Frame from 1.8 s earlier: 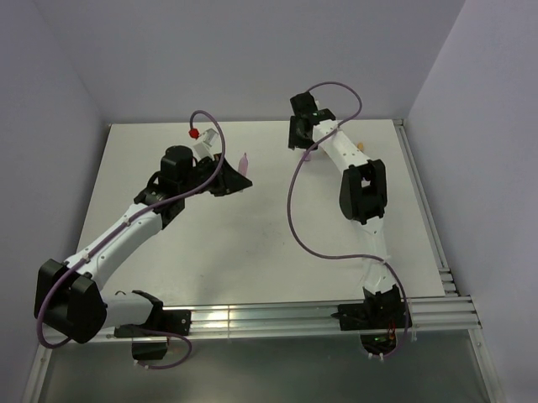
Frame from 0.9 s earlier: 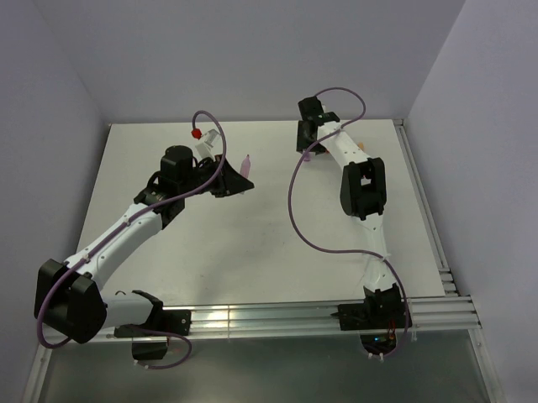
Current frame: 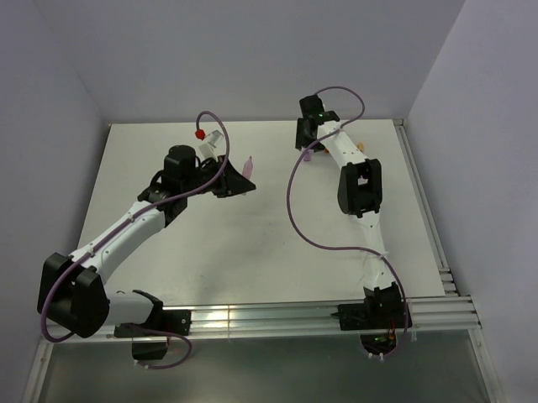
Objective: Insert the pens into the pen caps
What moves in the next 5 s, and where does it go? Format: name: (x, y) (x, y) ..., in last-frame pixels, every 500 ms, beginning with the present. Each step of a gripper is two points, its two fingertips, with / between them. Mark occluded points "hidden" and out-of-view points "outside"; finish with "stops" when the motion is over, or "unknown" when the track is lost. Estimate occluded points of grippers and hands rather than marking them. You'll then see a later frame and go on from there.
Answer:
purple highlighter pen: (247, 175) (248, 176) (248, 176) (249, 176) (249, 176) (249, 176) (251, 178) (268, 178) (282, 168) (285, 165) (285, 164)
purple pen cap: (307, 156) (307, 156) (307, 156) (307, 156) (307, 156) (307, 157) (308, 158) (308, 134) (296, 134) (289, 138) (288, 140)
robot's left gripper: (252, 186)/(255, 186) (253, 187)/(255, 187) (253, 187)/(255, 187) (254, 187)/(256, 187) (254, 187)/(256, 187) (254, 187)/(256, 187) (254, 191)/(256, 190) (269, 192)/(271, 192) (291, 178)/(294, 178) stops
robot's right gripper: (302, 150)/(315, 151) (302, 153)/(313, 154) (303, 154)/(313, 155) (303, 154)/(312, 154) (303, 155)/(312, 156) (305, 157)/(310, 157) (307, 166)/(313, 167) (306, 130)/(311, 132) (290, 132)/(296, 134) (286, 134)/(292, 136) (286, 137)/(291, 139)

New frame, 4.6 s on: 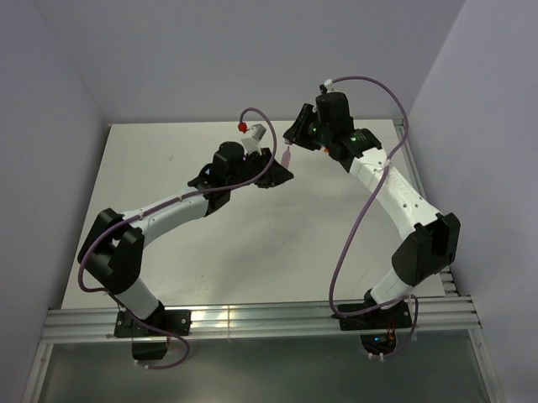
purple highlighter pen: (285, 165) (284, 164) (281, 162) (275, 159) (269, 156) (264, 153) (259, 150) (257, 150) (253, 149) (250, 149) (249, 149)
purple pen cap: (288, 139) (288, 141) (284, 142) (276, 140) (269, 138) (263, 133) (257, 129) (255, 129) (251, 128) (247, 128) (246, 129)
robot's left gripper: (290, 175)/(292, 175) (289, 174)/(292, 175) (286, 171)/(288, 171) (281, 169)/(284, 170) (275, 163)/(277, 163) (269, 161)/(272, 161) (265, 158)/(268, 158) (264, 157)/(267, 158) (260, 156)/(262, 157) (257, 156)/(259, 156) (255, 156)/(258, 156)
robot's right gripper: (286, 135)/(291, 137) (285, 137)/(291, 139) (281, 139)/(286, 141) (274, 140)/(280, 141) (266, 135)/(272, 136) (259, 133)/(265, 134) (254, 131)/(260, 131) (251, 131)/(258, 131) (247, 131)/(254, 130) (244, 131)/(251, 130) (242, 132)/(249, 131)

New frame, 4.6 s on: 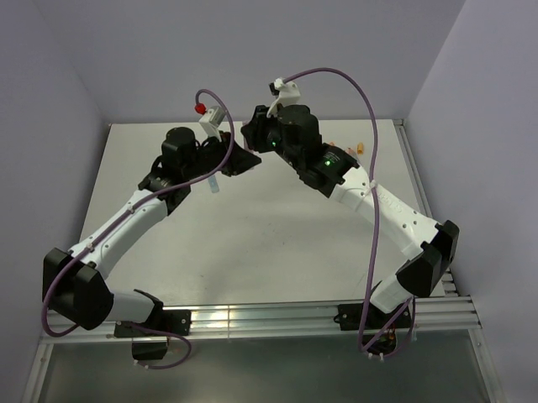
purple highlighter pen: (250, 149) (249, 149) (245, 146) (239, 138) (232, 130) (232, 135) (240, 157) (237, 166) (235, 175) stops
purple pen cap: (246, 128) (246, 129) (243, 126) (235, 119) (228, 111) (228, 120) (238, 145) hidden hidden hidden (230, 168)
robot's left gripper: (256, 156)/(258, 156) (255, 155)/(258, 156) (254, 157)/(257, 158) (253, 160)/(256, 161) (254, 151)/(257, 152) (242, 140)/(245, 140) (246, 173)/(249, 172) (238, 180)/(243, 177) (232, 184)/(241, 179) (225, 175)/(236, 170) (227, 181)/(237, 177)
robot's right gripper: (242, 131)/(249, 131) (242, 131)/(249, 131) (241, 134)/(248, 133) (242, 138)/(249, 137) (243, 129)/(252, 129) (263, 128)/(285, 129) (304, 130)/(309, 131) (307, 134)/(307, 134) (305, 135)/(309, 136) (325, 126)/(338, 132) (350, 126)/(363, 135)

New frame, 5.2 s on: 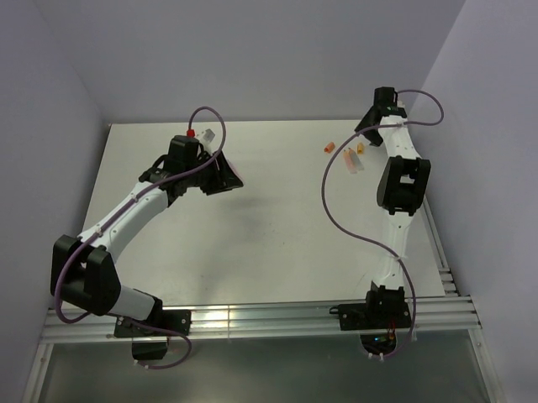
peach-orange highlighter pen: (349, 162) (349, 162) (349, 162) (349, 162) (347, 163) (346, 178) (346, 188) (346, 193) stops
grey pen with orange tip: (356, 160) (356, 160) (356, 160) (356, 160) (353, 160) (350, 172) (351, 183) (352, 188) stops
yellow-orange pen cap: (361, 149) (361, 149) (361, 149) (360, 149) (357, 152) (350, 163) (348, 172) (347, 176) hidden hidden hidden
robot's right gripper: (359, 136)/(370, 143) (357, 139)/(368, 146) (357, 143)/(367, 149) (359, 146)/(363, 148) (355, 149)/(359, 151) (349, 163)/(353, 164) (342, 178)/(354, 182) (345, 167)/(355, 170) (339, 185)/(353, 189) stops

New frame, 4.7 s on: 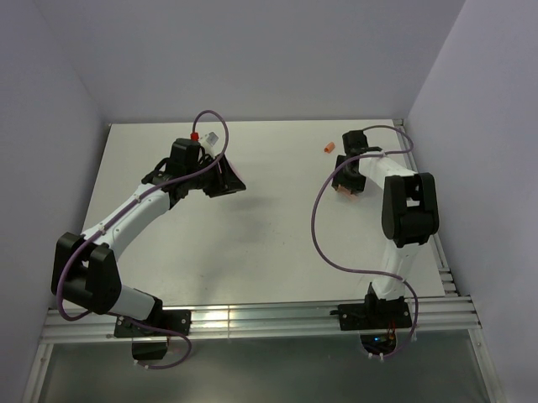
peach-orange highlighter pen: (346, 193) (347, 193) (347, 193) (347, 193) (347, 193) (347, 193) (344, 193) (336, 193) (331, 194) stops
robot's right gripper: (337, 189)/(351, 192) (339, 189)/(352, 192) (340, 189)/(353, 192) (340, 189)/(354, 192) (341, 189)/(355, 191) (341, 190)/(355, 192) (338, 192)/(352, 194) (327, 194)/(341, 195) (326, 188)/(341, 188) (327, 191)/(340, 191) (327, 192)/(336, 192)

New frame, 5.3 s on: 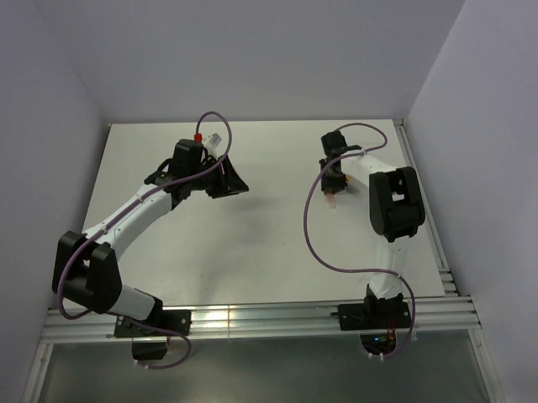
peach-orange highlighter pen: (330, 196) (317, 187) (287, 172) (280, 174) (274, 176) (271, 177) (268, 178) (264, 180) (260, 183) (258, 185) (257, 186)
robot's left gripper: (238, 192)/(248, 189) (255, 191)/(264, 186) (267, 190)/(276, 186) (268, 189)/(278, 185) (270, 188)/(279, 185) (273, 187)/(277, 185) (274, 187)/(276, 186) (270, 193)/(272, 192) (265, 192)/(267, 191) (263, 197)/(266, 196) (263, 197)/(265, 196)
robot's right gripper: (327, 192)/(333, 192) (312, 186)/(318, 187) (282, 166)/(288, 168) (276, 169)/(282, 171) (269, 171)/(275, 173) (264, 174)/(270, 176) (264, 170)/(274, 173) (307, 130)/(319, 136) (342, 155)/(352, 160) (344, 165)/(354, 169) (345, 168)/(355, 172)

